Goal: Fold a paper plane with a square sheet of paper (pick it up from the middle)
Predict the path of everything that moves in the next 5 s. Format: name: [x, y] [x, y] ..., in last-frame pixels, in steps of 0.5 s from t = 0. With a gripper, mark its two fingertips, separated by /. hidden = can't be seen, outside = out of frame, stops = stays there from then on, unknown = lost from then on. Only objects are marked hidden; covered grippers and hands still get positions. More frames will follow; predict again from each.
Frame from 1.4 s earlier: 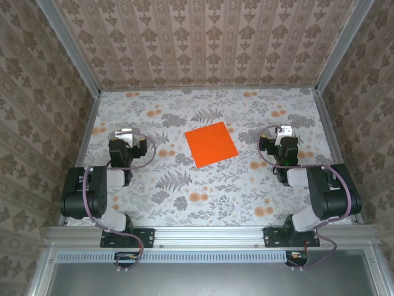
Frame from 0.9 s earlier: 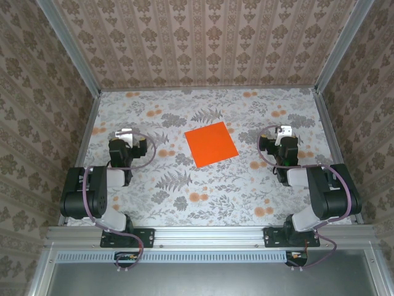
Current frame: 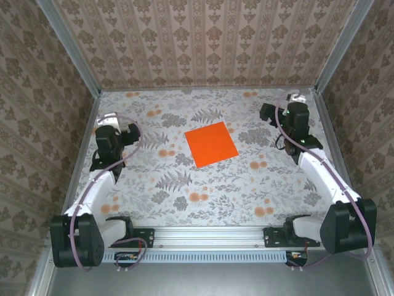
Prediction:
orange paper sheet: [211, 144] [213, 147] [216, 149] [219, 156] [227, 174] [227, 174] [227, 174] [223, 171] [208, 161] [202, 160] [200, 160]
robot's left gripper: [109, 128]/[132, 124] [119, 140]/[140, 133] [122, 141]/[142, 135] [123, 144]/[143, 137] [128, 144]/[148, 138] [136, 144]/[155, 139] [137, 144]/[156, 140] [138, 145]/[157, 139] [157, 151]/[173, 145] [181, 154]/[192, 148] [185, 155]/[192, 149]
robot's right gripper: [266, 106]/[288, 113] [201, 140]/[220, 142] [195, 148]/[214, 150] [204, 162]/[224, 164] [211, 168]/[232, 166] [217, 172]/[236, 165] [218, 175]/[236, 168] [220, 174]/[235, 168] [211, 165]/[215, 166] [202, 157]/[206, 160] [202, 158]/[206, 161]

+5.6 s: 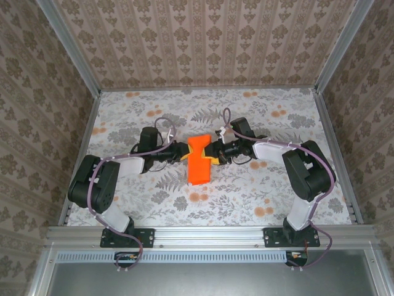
orange paper sheet: [199, 160] [205, 164] [211, 168] [212, 165] stops
robot's left gripper: [191, 152]/[193, 151] [200, 157]/[200, 156] [208, 159]/[208, 158] [206, 155]/[206, 154] [204, 156]/[204, 156] [197, 157]/[202, 153] [177, 153]/[190, 144] [177, 153]/[193, 145] [185, 157]/[201, 151] [193, 158]/[203, 154] [203, 159]/[207, 157]
robot's right gripper: [202, 156]/[206, 160] [207, 161]/[219, 167] [216, 163]/[230, 169] [216, 162]/[227, 168] [214, 160]/[224, 164] [217, 164]/[224, 166] stops

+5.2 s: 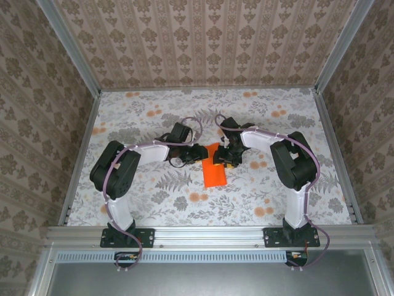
robot's left gripper: [203, 159]/[208, 157] [205, 160]/[208, 159] [206, 160]/[207, 159] [206, 163]/[206, 163] stops
robot's right gripper: [216, 166]/[226, 168] [216, 166]/[226, 168] [216, 166]/[226, 168] [216, 167]/[226, 169] [218, 163]/[229, 166] [218, 156]/[219, 156] [212, 162]/[212, 162] [214, 164]/[214, 164] [226, 160]/[227, 161] [212, 159]/[212, 159] [224, 158]/[225, 158]

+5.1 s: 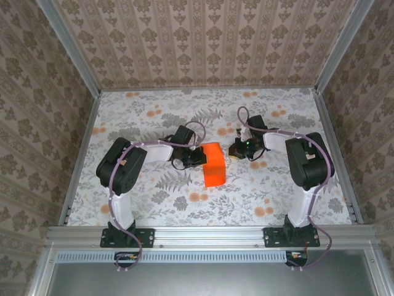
robot's right gripper: [227, 155]/[227, 155] [212, 157]/[212, 157] [224, 149]/[224, 149] [213, 150]/[213, 150] [221, 144]/[221, 144] [226, 148]/[226, 148] [215, 167]/[215, 167] [215, 169]/[215, 169] [223, 174]/[223, 175] [213, 170]/[213, 170] [214, 178]/[214, 178]

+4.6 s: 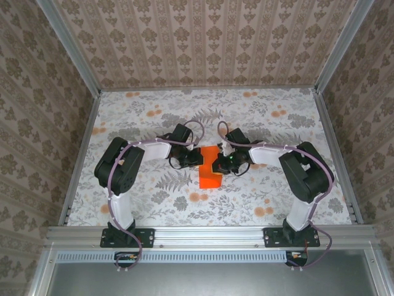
orange paper sheet: [210, 167] [210, 167] [210, 167] [209, 167] [203, 169] [200, 170] stops
robot's left gripper: [201, 165]/[201, 165] [201, 165]/[201, 165] [201, 165]/[201, 165] [201, 165]/[201, 165] [199, 166]/[199, 166] [189, 167]/[189, 167] [206, 157]/[206, 157] [206, 162]/[206, 162] stops
robot's right gripper: [212, 172]/[212, 172] [214, 179]/[215, 179] [224, 187]/[224, 187] [214, 174]/[214, 174] [217, 182]/[218, 182] [221, 176]/[221, 176] [209, 171]/[209, 171] [208, 170]/[208, 170] [207, 170]/[208, 170] [215, 180]/[215, 180] [214, 177]/[214, 177]

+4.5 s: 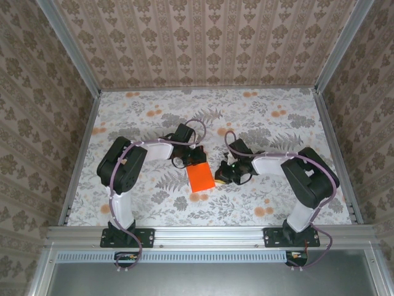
robot's left gripper: [204, 162]/[205, 162] [204, 162]/[204, 162] [204, 162]/[204, 162] [204, 162]/[204, 162] [204, 161]/[204, 161] [204, 162]/[204, 162] [207, 158]/[207, 158] [205, 158]/[205, 158] [200, 154]/[200, 154] [194, 149]/[194, 149] [161, 135]/[172, 130]
robot's right gripper: [215, 180]/[215, 180] [213, 176]/[213, 176] [206, 171]/[206, 171] [213, 183]/[214, 183] [213, 180]/[213, 181] [207, 177]/[207, 177] [208, 177]/[208, 177] [209, 179]/[210, 179] [210, 180]/[210, 180] [211, 180]/[211, 181] [200, 169]/[206, 169]

